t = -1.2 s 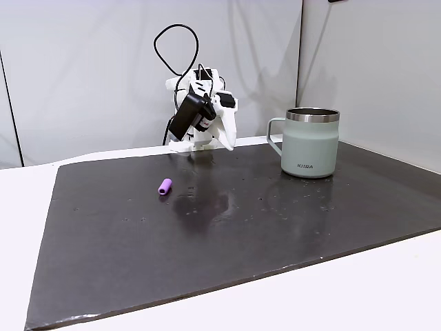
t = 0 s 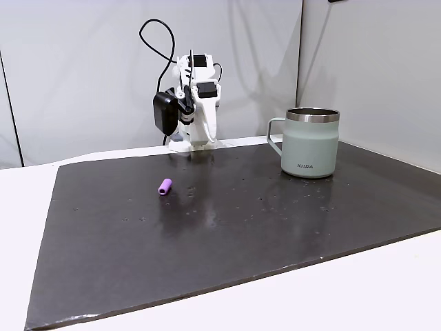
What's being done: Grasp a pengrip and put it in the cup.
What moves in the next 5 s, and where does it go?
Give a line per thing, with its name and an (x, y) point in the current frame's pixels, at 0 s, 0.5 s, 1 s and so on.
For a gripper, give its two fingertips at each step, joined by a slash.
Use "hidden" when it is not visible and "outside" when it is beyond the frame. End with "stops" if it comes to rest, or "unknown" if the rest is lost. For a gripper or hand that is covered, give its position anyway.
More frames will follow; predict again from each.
purple pen grip: (165, 187) (165, 187) (165, 187) (165, 187) (165, 187) (165, 187) (164, 186) (167, 172) (205, 112) (263, 92) hidden
white robot gripper: (212, 142)/(214, 139) (181, 148)/(182, 146) (156, 158)/(158, 156) (151, 165)/(157, 164) (153, 173)/(170, 173) (156, 181)/(179, 182) (156, 189)/(174, 189) (163, 176)/(171, 173) (201, 115)/(209, 113) (260, 93)/(268, 91) (278, 95)/(295, 91)

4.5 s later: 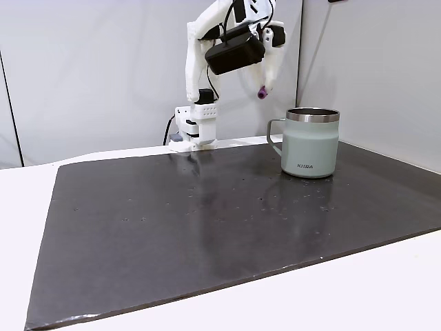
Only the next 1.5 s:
white robot gripper: (260, 93)/(268, 91) (278, 95)/(295, 91) (297, 97)/(322, 91) (307, 99)/(338, 91)

